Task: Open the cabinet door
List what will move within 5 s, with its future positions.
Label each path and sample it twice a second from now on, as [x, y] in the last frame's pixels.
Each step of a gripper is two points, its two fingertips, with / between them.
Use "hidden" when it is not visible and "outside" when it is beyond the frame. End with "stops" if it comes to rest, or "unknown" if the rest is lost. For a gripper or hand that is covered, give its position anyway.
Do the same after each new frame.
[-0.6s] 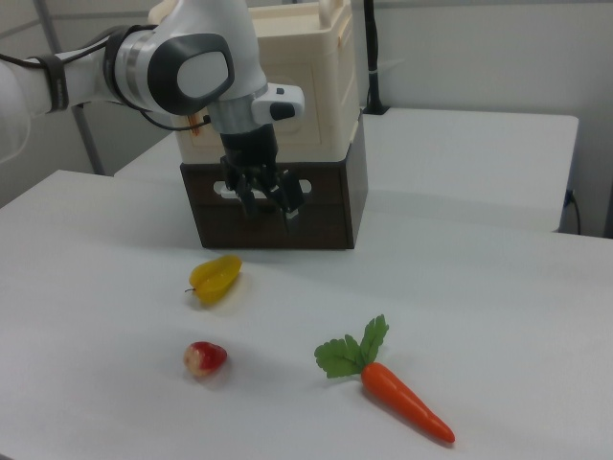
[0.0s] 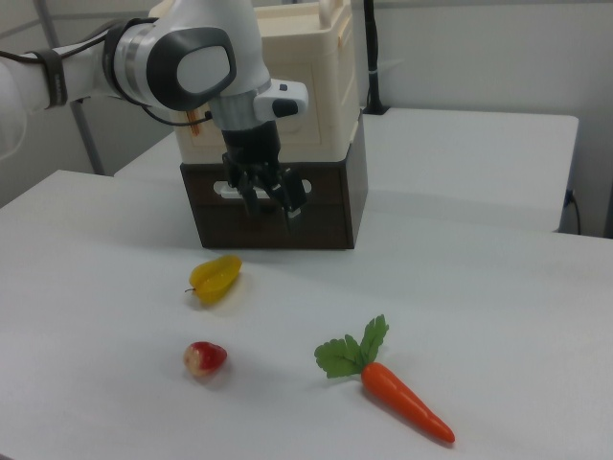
gripper: [294, 229]/[257, 214] [295, 226]/[258, 210] [291, 214]/[252, 196] [297, 182]/[256, 165] [275, 132]/[234, 123] [260, 104]/[222, 98] [251, 98]/[213, 92] [229, 102]/[190, 98] [210, 117]/[173, 115] [196, 114]/[172, 113] [199, 107]/[179, 106]

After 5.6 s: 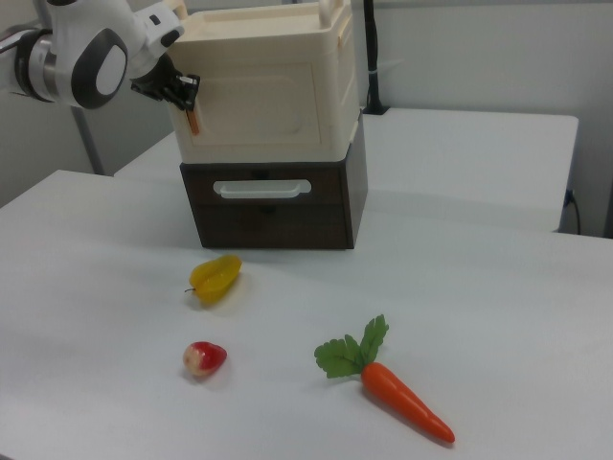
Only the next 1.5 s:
cream cabinet door with orange handle: [250, 106] [250, 118] [265, 128] [285, 136]
gripper: [191, 106]/[185, 106] [183, 124]/[177, 123] [211, 179]/[180, 173] [233, 193]/[195, 183]

